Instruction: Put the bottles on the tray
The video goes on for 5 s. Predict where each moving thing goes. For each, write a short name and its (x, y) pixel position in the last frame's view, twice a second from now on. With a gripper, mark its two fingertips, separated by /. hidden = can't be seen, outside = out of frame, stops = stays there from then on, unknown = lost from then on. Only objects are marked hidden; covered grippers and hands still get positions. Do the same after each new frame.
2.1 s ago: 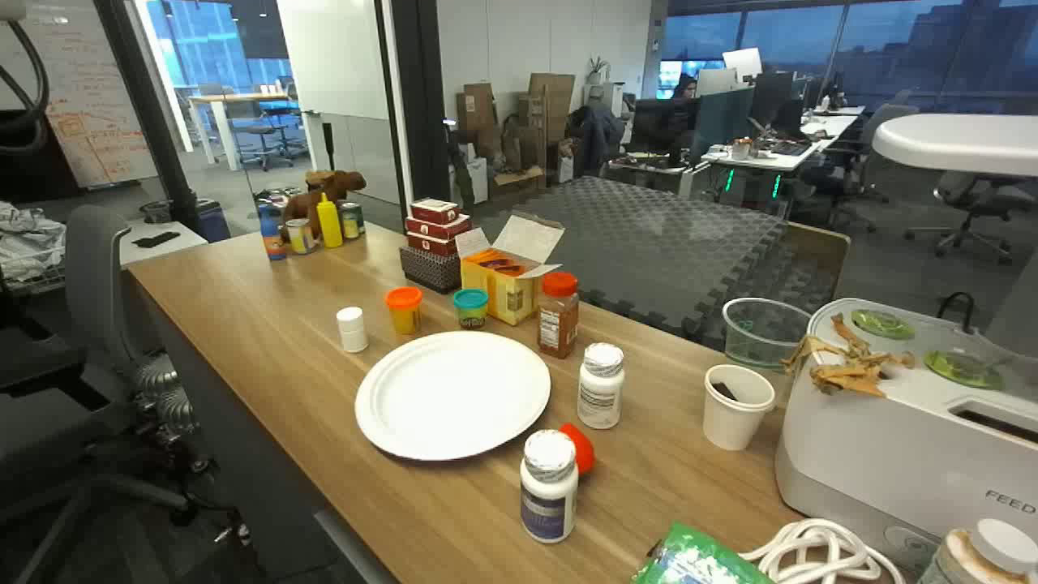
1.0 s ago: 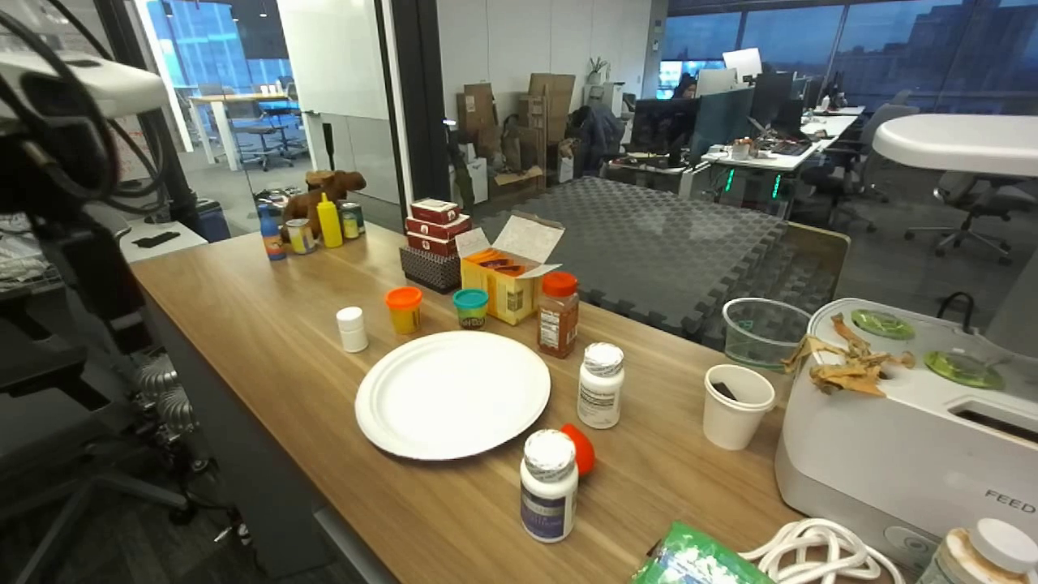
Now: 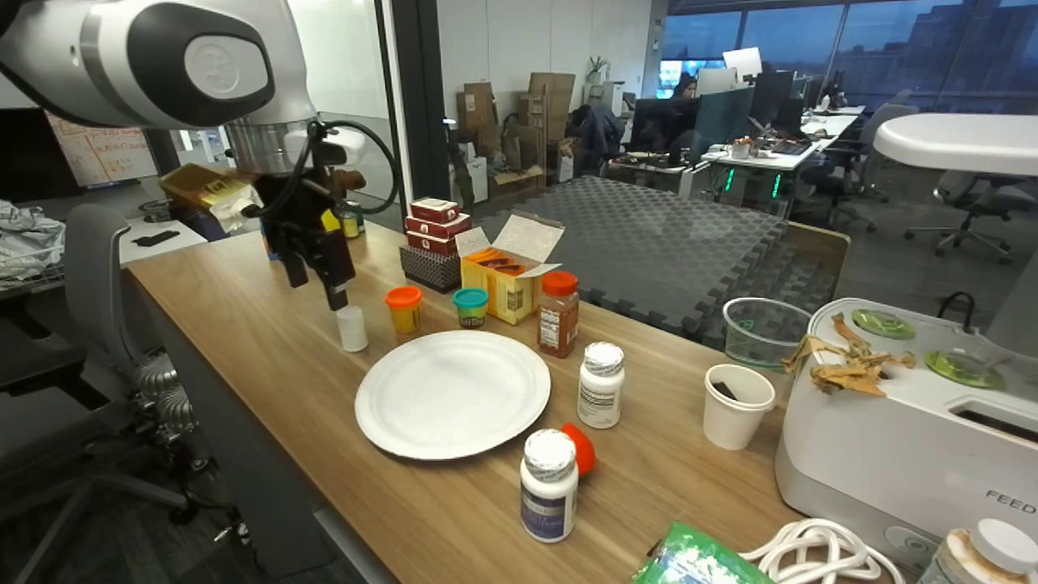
yellow tub with orange lid: (404, 310) (404, 310) (404, 310) (404, 310) (404, 310) (404, 307) (397, 294) (406, 318) (431, 353) (444, 391) (434, 412)
gripper: (338, 307)/(301, 287) (375, 294)/(338, 278) (388, 299)/(351, 282) (408, 313)/(372, 296) (426, 312)/(390, 295) (420, 321)/(401, 311) (409, 294)/(390, 285) (408, 296)/(388, 286) (455, 374)/(435, 357) (466, 401)/(446, 379) (448, 430)/(430, 405)

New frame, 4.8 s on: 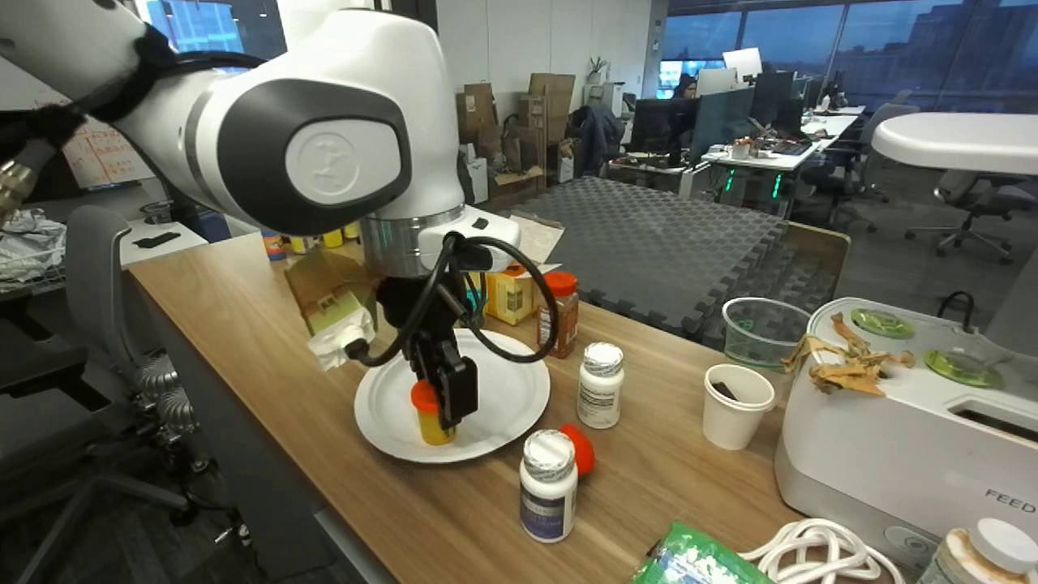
yellow tub with teal lid: (470, 310) (470, 310) (470, 310) (470, 310) (470, 310) (470, 310) (470, 310) (462, 301) (442, 297) (412, 310) (394, 332)
gripper: (451, 427)/(433, 403) (449, 434)/(421, 398) (468, 341)/(423, 316) (447, 288)/(404, 266) (459, 308)/(417, 285) (476, 314)/(433, 292) (484, 318)/(454, 302) (485, 306)/(461, 295) (453, 300)/(429, 289) (426, 314)/(402, 301) (396, 375)/(373, 354)

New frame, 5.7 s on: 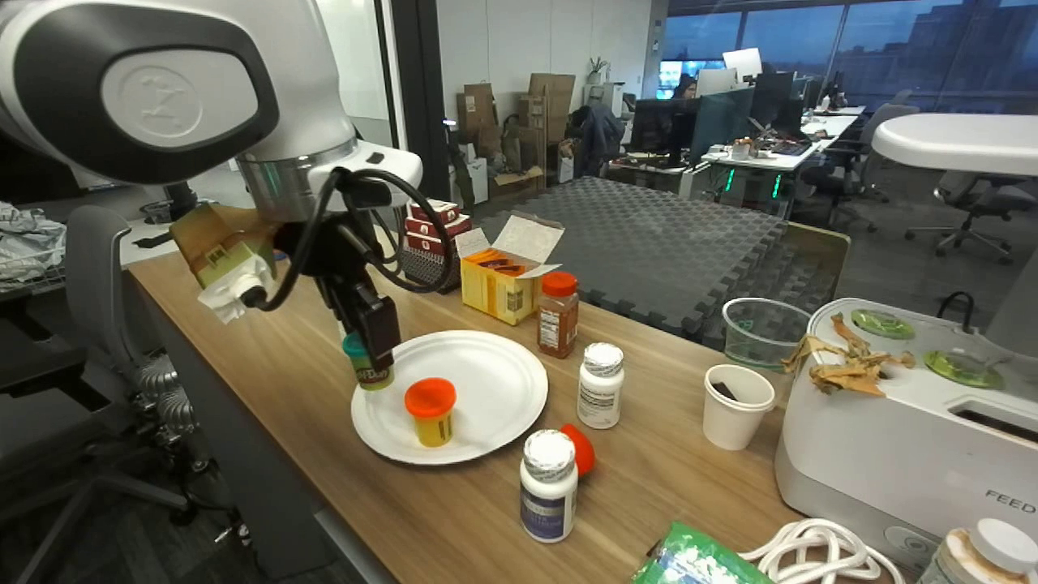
yellow tub with teal lid: (370, 360) (370, 368) (384, 380) (393, 388) stops
small plain white bottle: hidden hidden (352, 329) (352, 329) (352, 329) (352, 329) (352, 329) (352, 329) (352, 329) (363, 325) (377, 319)
gripper: (384, 366)/(362, 345) (383, 374)/(361, 353) (397, 385)/(375, 363) (406, 394)/(383, 372) (409, 392)/(366, 356) (411, 361)/(365, 329) (390, 312)/(345, 284) (346, 313)/(303, 286) (347, 336)/(306, 309) (360, 333)/(329, 316) (358, 326)/(341, 319)

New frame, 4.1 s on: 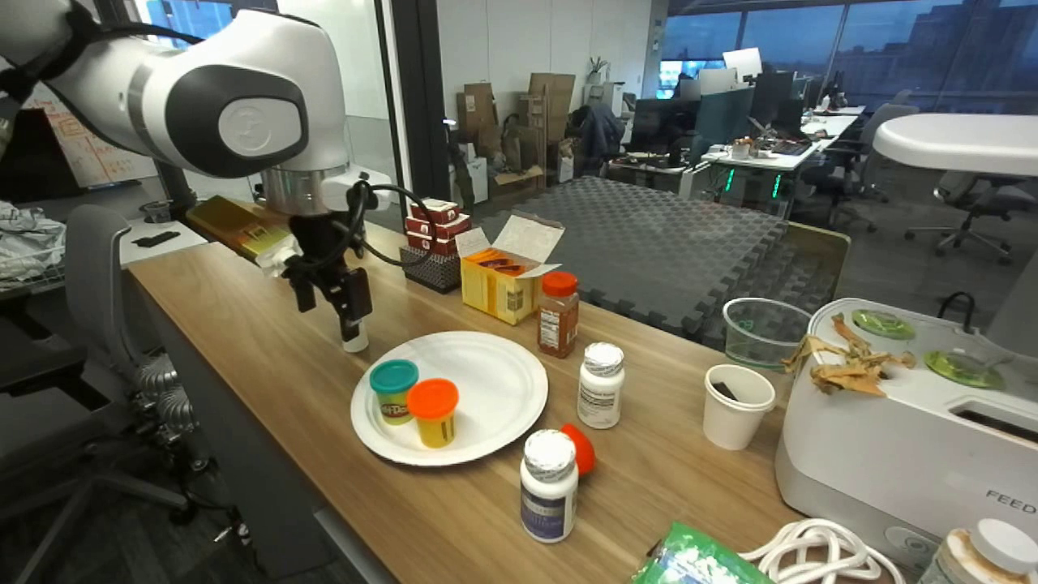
small plain white bottle: (352, 329) (365, 324) (379, 318) (391, 314) (392, 331) (382, 354) (389, 362) (405, 369) (424, 377) (438, 400) (448, 419)
gripper: (350, 337)/(308, 311) (360, 332)/(331, 317) (360, 326)/(343, 318) (397, 309)/(380, 302) (397, 326)/(381, 317) (387, 358)/(371, 347) (390, 359)/(365, 342) (399, 353)/(359, 326) (411, 337)/(371, 310) (487, 307)/(444, 278) (531, 382)/(476, 328)

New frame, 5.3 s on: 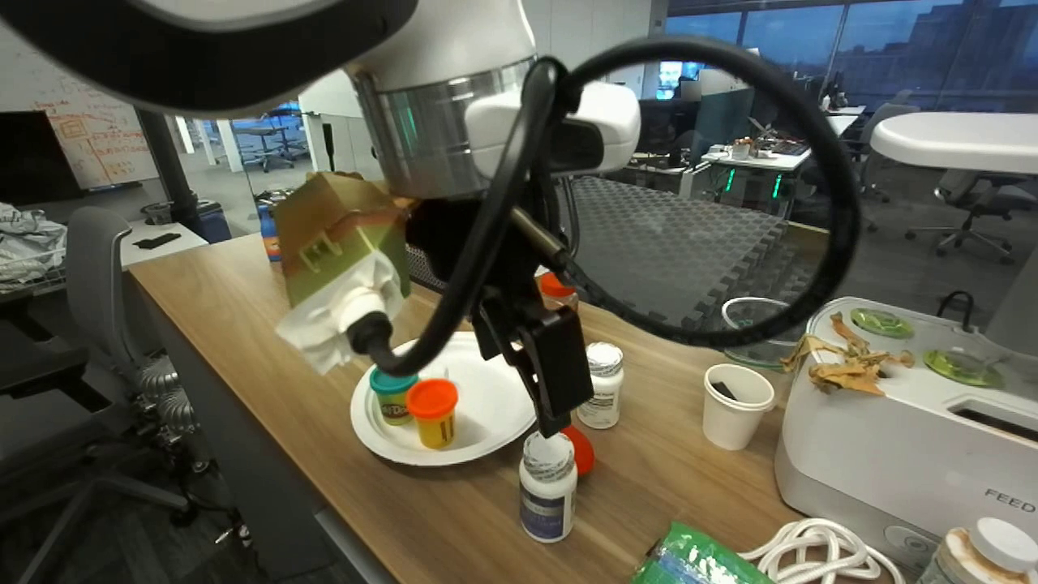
white bottle with purple label: (548, 487) (548, 487) (548, 487) (539, 482) (530, 477) (517, 463) (489, 408) (461, 354) (444, 324) (444, 332) (444, 340)
gripper: (555, 425)/(495, 358) (556, 469)/(498, 393) (550, 502)/(495, 423) (582, 494)/(528, 425) (570, 482)/(543, 445) (538, 452)/(514, 418) (497, 310)/(475, 293) (465, 289)/(444, 278) (453, 309)/(434, 297) (453, 308)/(433, 296) (461, 320)/(441, 308)

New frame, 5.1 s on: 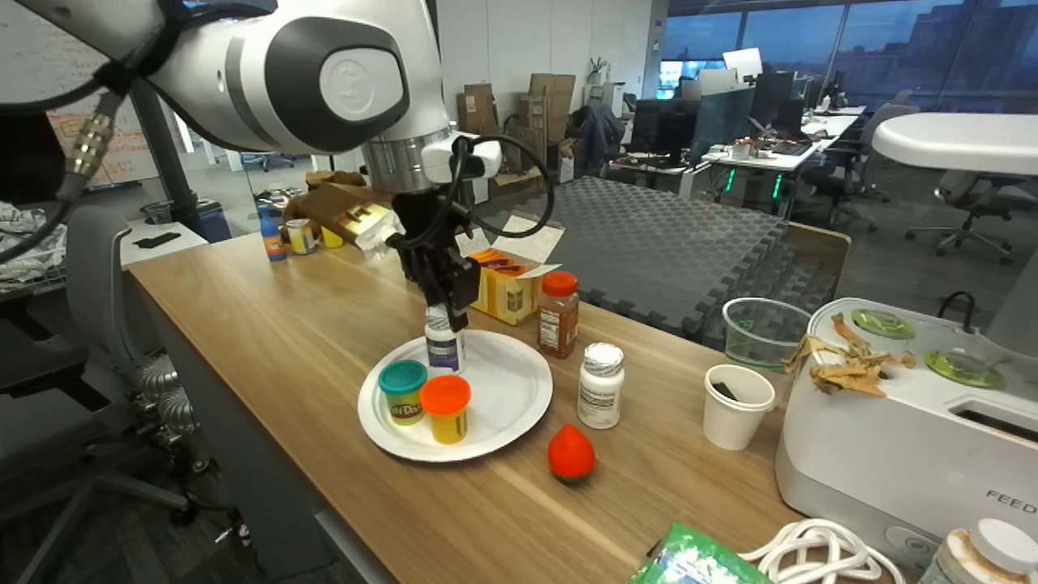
white bottle with white label: (600, 386) (600, 386) (600, 386) (600, 386) (600, 386) (600, 386) (600, 386) (600, 386) (597, 376) (592, 364) (527, 308)
gripper: (459, 327)/(440, 315) (448, 333)/(429, 320) (480, 341)/(440, 315) (523, 318)/(478, 292) (535, 317)/(489, 289) (581, 348)/(531, 313) (608, 368)/(556, 327) (625, 381)/(572, 337) (613, 377)/(588, 355) (608, 362)/(584, 341) (537, 300)/(517, 285)

